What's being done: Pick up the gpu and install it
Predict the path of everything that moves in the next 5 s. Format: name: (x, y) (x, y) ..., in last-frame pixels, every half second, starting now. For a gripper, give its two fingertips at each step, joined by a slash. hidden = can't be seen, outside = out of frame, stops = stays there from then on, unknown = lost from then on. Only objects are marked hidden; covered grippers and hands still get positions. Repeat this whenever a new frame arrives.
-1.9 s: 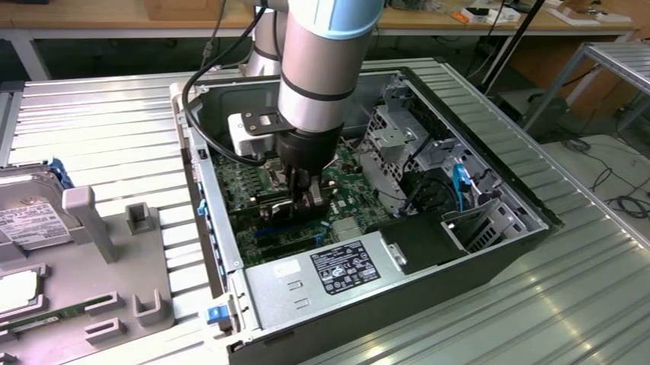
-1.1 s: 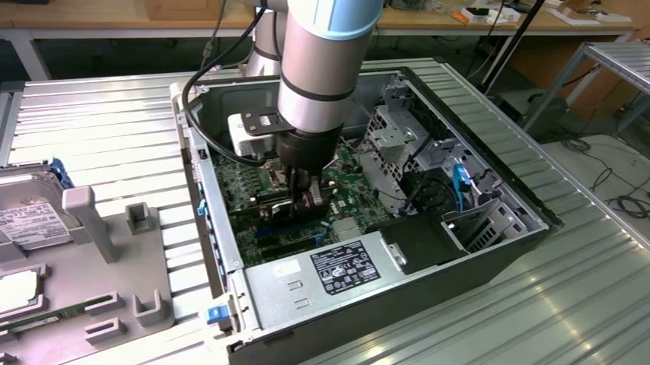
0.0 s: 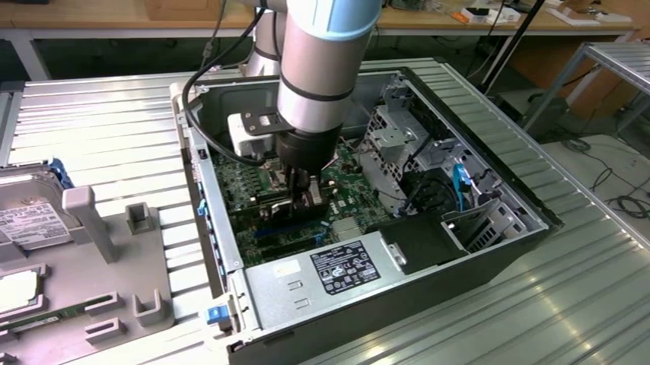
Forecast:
gripper: (290, 203)/(293, 212) (290, 203)/(293, 212) (290, 203)/(293, 212) (290, 203)/(293, 212) (289, 201)/(294, 214) (290, 187)/(296, 203) (290, 187)/(296, 202) (293, 194)/(294, 196) stops

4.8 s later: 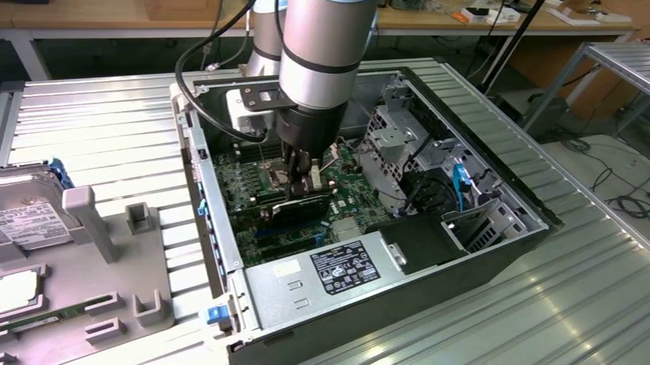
gripper: (293, 194)/(293, 195) (293, 195)/(293, 195) (288, 198)/(288, 199) (282, 202)/(282, 202) (280, 202)/(280, 203) (277, 204)/(277, 204) (274, 205)/(275, 206) (272, 202)/(272, 202) (272, 193)/(273, 193) (262, 194)/(262, 194) (250, 197)/(251, 197)

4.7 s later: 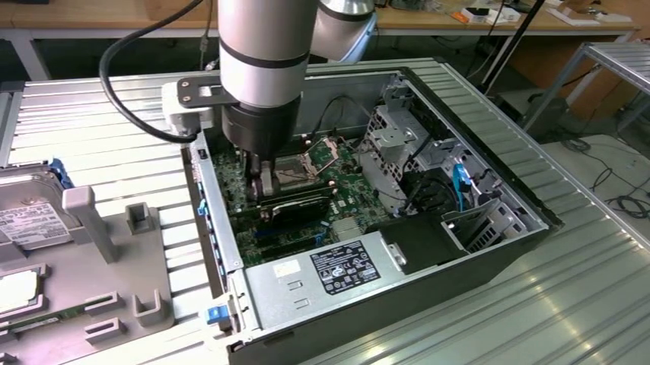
gripper: (254, 196)/(254, 197) (249, 196)/(249, 197) (247, 195)/(247, 195) (240, 195)/(240, 196) (232, 197)/(232, 197) (231, 198)/(231, 198) (231, 199)/(231, 199) (231, 201)/(231, 201) (231, 202)/(231, 203) (230, 201)/(230, 201) (228, 196)/(228, 197)

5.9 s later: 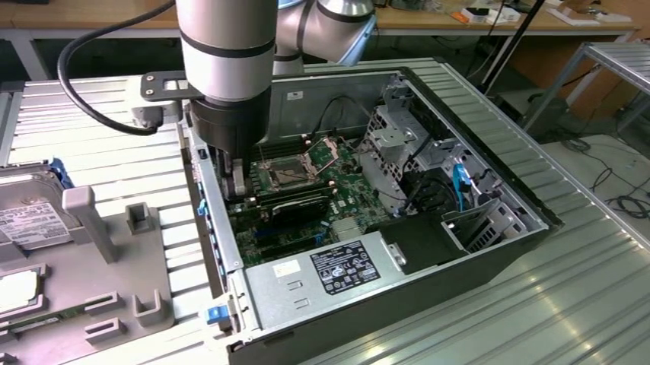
gripper: (234, 200)/(234, 200) (236, 205)/(237, 206) (248, 199)/(248, 200) (266, 192)/(266, 192) (283, 191)/(283, 191) (289, 193)/(289, 193) (291, 192)/(291, 192) (292, 196)/(292, 196) (293, 199)/(293, 199) stops

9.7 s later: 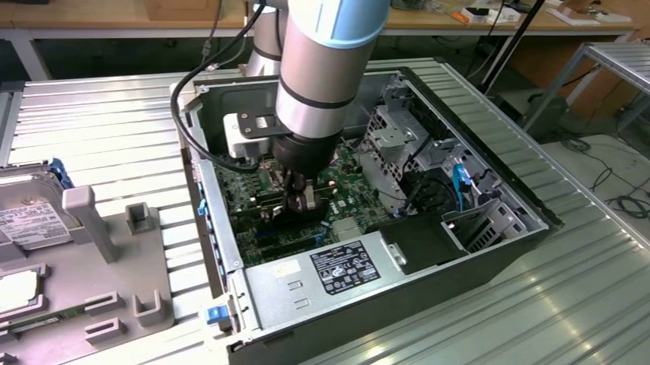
gripper: (288, 207)/(288, 207) (287, 207)/(287, 207) (286, 209)/(287, 209) (286, 208)/(286, 208) (287, 196)/(287, 197) (280, 194)/(280, 194) (271, 196)/(271, 196) (263, 196)/(264, 196) (257, 196)/(257, 196) (246, 195)/(246, 196) (241, 195)/(242, 196)

